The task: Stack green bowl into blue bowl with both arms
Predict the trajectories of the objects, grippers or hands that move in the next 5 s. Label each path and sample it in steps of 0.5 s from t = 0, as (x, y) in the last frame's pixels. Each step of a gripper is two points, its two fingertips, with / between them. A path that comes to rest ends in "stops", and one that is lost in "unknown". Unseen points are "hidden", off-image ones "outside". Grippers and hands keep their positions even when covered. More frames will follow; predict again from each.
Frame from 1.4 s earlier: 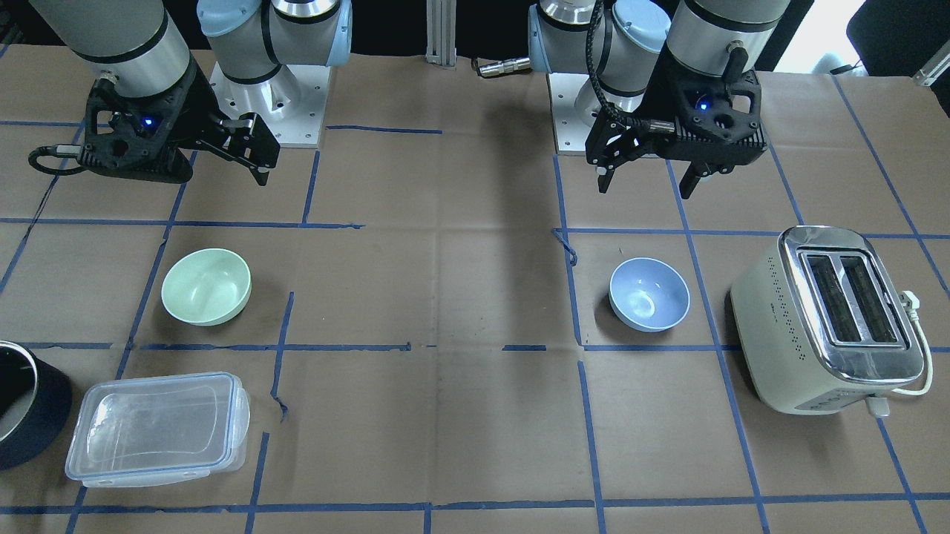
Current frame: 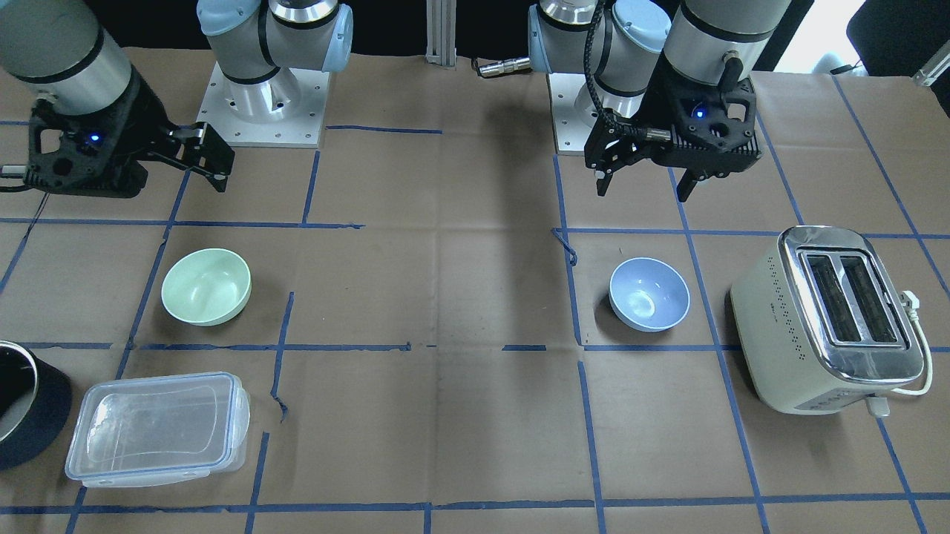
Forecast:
green bowl: (206, 286) (206, 286) (206, 286) (206, 286) (206, 286) (204, 287) (197, 287) (184, 277) (159, 242) (157, 227) (200, 231)
blue bowl: (649, 294) (649, 294) (649, 294) (649, 294) (648, 297) (613, 310) (525, 338) (454, 357) (433, 350) stops
robot's left gripper: (674, 203)/(604, 198) (668, 239)/(610, 239) (639, 283)/(590, 282) (627, 293)/(589, 293) (610, 296)/(608, 296) (586, 308)/(583, 308) (474, 345)/(471, 345) (406, 346)/(403, 345) (411, 336)/(397, 334) (439, 314)/(391, 307) (538, 238)/(473, 229)
robot's right gripper: (201, 187)/(128, 182) (111, 183)/(42, 183) (124, 216)/(61, 213) (162, 262)/(103, 260) (191, 276)/(138, 274) (194, 277)/(142, 274) (168, 280)/(163, 280) (144, 281)/(141, 281) (114, 243)/(111, 243) (109, 218)/(106, 218) (133, 226)/(129, 226)

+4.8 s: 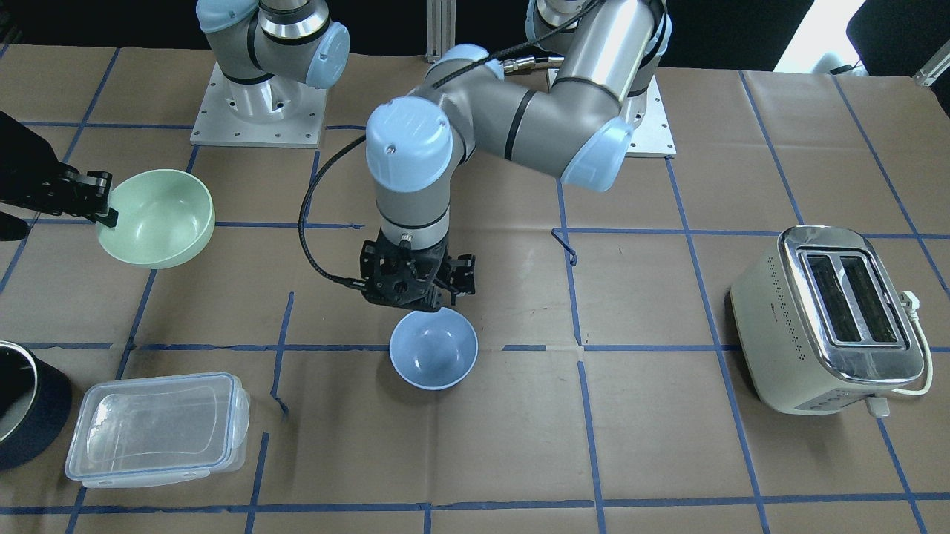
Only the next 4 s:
green bowl: (156, 218) (262, 249) (367, 280) (423, 307) (430, 330) (434, 345) stops
robot's left gripper: (486, 276)/(424, 268) (602, 193)/(534, 184) (656, 193)/(587, 188) (664, 196)/(594, 191) (670, 204)/(599, 200) stops
robot's right gripper: (117, 220)/(114, 220) (179, 246)/(176, 246) (303, 277)/(300, 277) (386, 300)/(384, 300) (396, 326)/(393, 325) (398, 332)/(391, 330) (404, 333)/(359, 323) (340, 248)/(273, 238) (267, 180)/(195, 171)

